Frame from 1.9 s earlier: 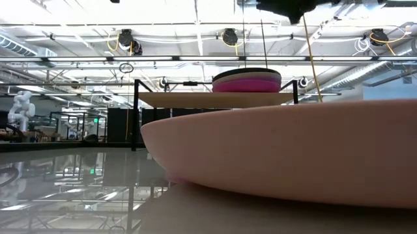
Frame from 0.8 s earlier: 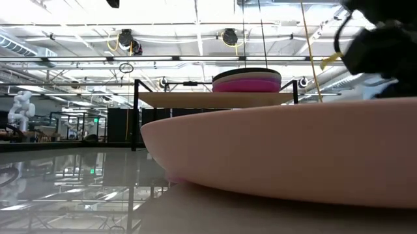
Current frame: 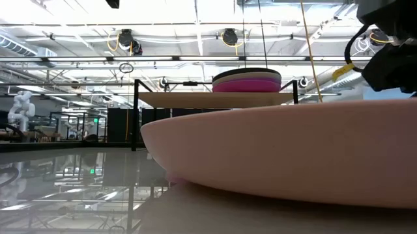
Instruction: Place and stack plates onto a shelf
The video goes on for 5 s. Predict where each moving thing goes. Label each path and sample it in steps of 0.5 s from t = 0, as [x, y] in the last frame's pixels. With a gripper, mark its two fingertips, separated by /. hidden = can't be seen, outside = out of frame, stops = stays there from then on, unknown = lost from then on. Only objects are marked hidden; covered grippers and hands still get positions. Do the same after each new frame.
black plate: hidden [399, 25] hidden [182, 18] [182, 35] [182, 62] [181, 79] [180, 86] stops
robot's left gripper: outside outside outside outside outside outside outside outside outside [185, 7]/[182, 5] [197, 97]/[188, 104]
robot's right gripper: outside [373, 49]/[372, 49] outside [223, 17]/[223, 17] [211, 52]/[211, 52] [209, 79]/[209, 79] [209, 80]/[210, 81] [209, 75]/[210, 75] outside outside outside

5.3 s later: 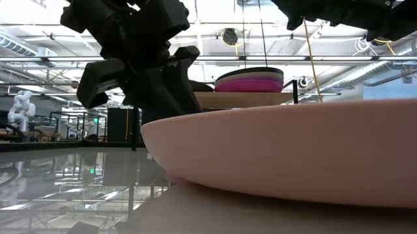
magenta plate: hidden hidden [200, 56] [187, 54] [180, 66] [182, 83] stops
robot's left gripper: [196, 112]/[184, 121] [196, 143]/[183, 153] [186, 105]/[186, 105] [167, 40]/[167, 40] [163, 64]/[163, 64] [172, 72]/[169, 74] [161, 17]/[159, 15] [127, 7]/outside [128, 20]/[121, 11] stops
robot's right gripper: outside outside outside outside outside outside outside outside/[254, 12] outside/[223, 10] [246, 58]/[236, 77] [269, 123]/[259, 136]

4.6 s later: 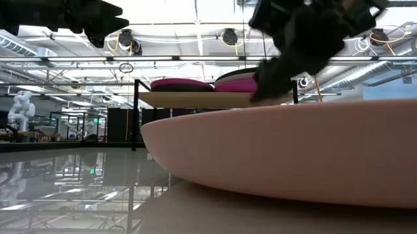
pale pink plate: [306, 152] [306, 152] [306, 152] [270, 120] [225, 81] [196, 60] [191, 69] [186, 77] [182, 81] stops
robot's right gripper: [254, 83]/[244, 100] [269, 129]/[260, 139] [273, 136]/[266, 145] [286, 164]/[278, 168] [256, 109]/[256, 109] [222, 24]/[222, 24] [219, 51]/[219, 52] [211, 82]/[211, 82] [207, 80]/[208, 81] [201, 20]/[207, 30] outside/[232, 8]

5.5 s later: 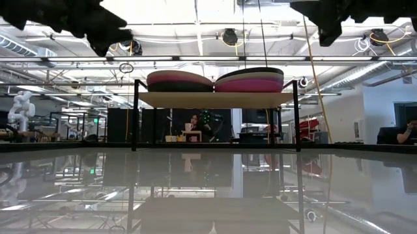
robot's left gripper: [132, 35]/[125, 23] [74, 93]/[55, 86] [13, 146]/outside [1, 150]/outside outside outside outside outside [66, 94]/[66, 94] [121, 39]/[121, 39] [118, 33]/[118, 33]
robot's right gripper: outside/[284, 4] outside outside outside outside outside/[286, 1] outside/[286, 4] outside/[286, 7] outside/[286, 7] outside/[286, 7] outside/[286, 10]

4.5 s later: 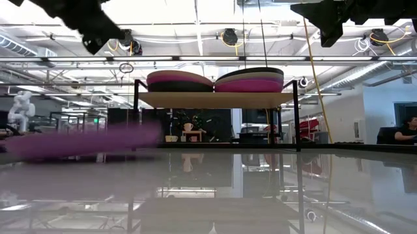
purple plate: [82, 143] [80, 146] [78, 148] [78, 148] [86, 138] [126, 88] [166, 38] [179, 53] [181, 69] [180, 77] [180, 76]
robot's left gripper: [121, 39]/[121, 39] [118, 33]/[118, 33] outside [5, 101]/outside [39, 152]/[8, 158] [50, 121]/[48, 122] [139, 41]/[139, 41] [172, 48]/[171, 48] [170, 66]/[170, 66] [181, 58]/[179, 59] [174, 23]/[173, 25]
robot's right gripper: outside/[286, 7] outside/[286, 10] outside/[286, 11] outside/[286, 15] [289, 9]/[283, 30] [289, 7]/[283, 28] [286, 5]/[281, 26] [285, 4]/[281, 24] [284, 8]/[281, 29] [284, 9]/[281, 29] [285, 13]/[281, 32]

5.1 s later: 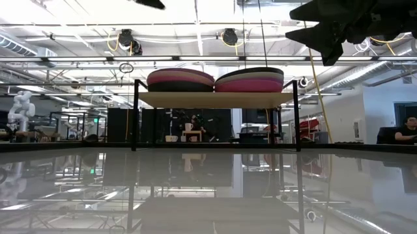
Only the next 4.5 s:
robot's left gripper: [165, 11]/[166, 11] outside [96, 7]/outside [83, 13]/[75, 1] [103, 26]/[94, 15] [104, 33]/[95, 25] [106, 43]/[96, 35] stops
robot's right gripper: [285, 16]/[282, 35] [282, 6]/[280, 24] outside/[307, 9] [328, 14]/[320, 26] [328, 48]/[322, 55] [329, 60]/[322, 65] [329, 70]/[323, 73] stops

